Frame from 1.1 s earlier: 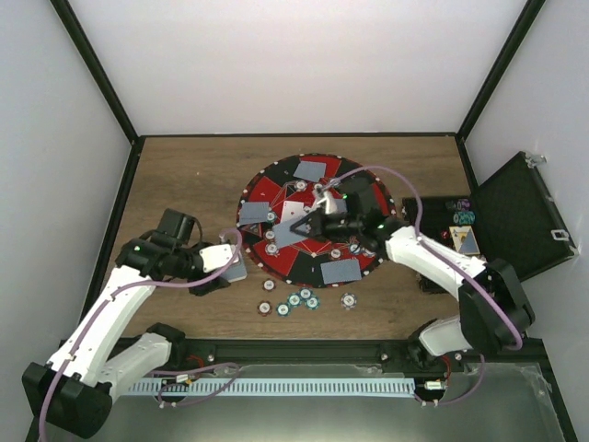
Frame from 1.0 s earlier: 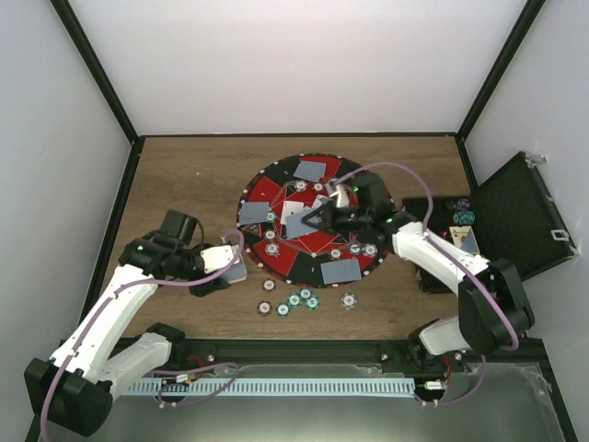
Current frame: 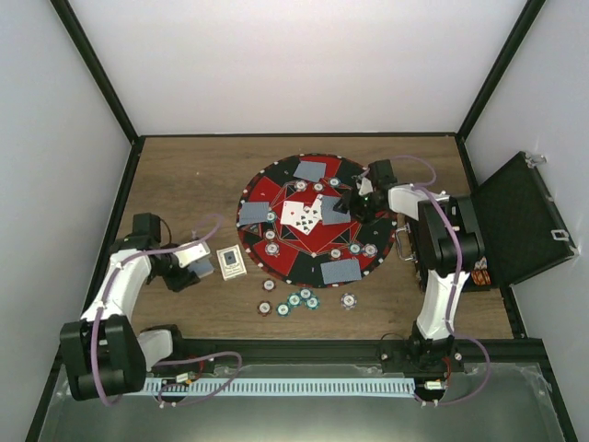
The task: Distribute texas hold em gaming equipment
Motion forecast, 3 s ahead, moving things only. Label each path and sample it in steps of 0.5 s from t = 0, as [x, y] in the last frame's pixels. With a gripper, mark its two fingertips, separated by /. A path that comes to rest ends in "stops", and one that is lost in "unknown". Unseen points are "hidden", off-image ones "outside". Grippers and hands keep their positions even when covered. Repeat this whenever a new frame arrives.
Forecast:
robot's left gripper: [189, 263]/[198, 280] [189, 267]/[198, 284] [185, 253]/[200, 280] [173, 209]/[204, 220] [168, 210]/[200, 213] [170, 198]/[203, 200] [168, 200]/[201, 201]
robot's right gripper: [336, 209]/[348, 215] [344, 196]/[369, 207] [354, 199]/[383, 209] [389, 208]/[422, 220] [400, 220]/[434, 231] [392, 206]/[427, 210] [391, 203]/[426, 206]

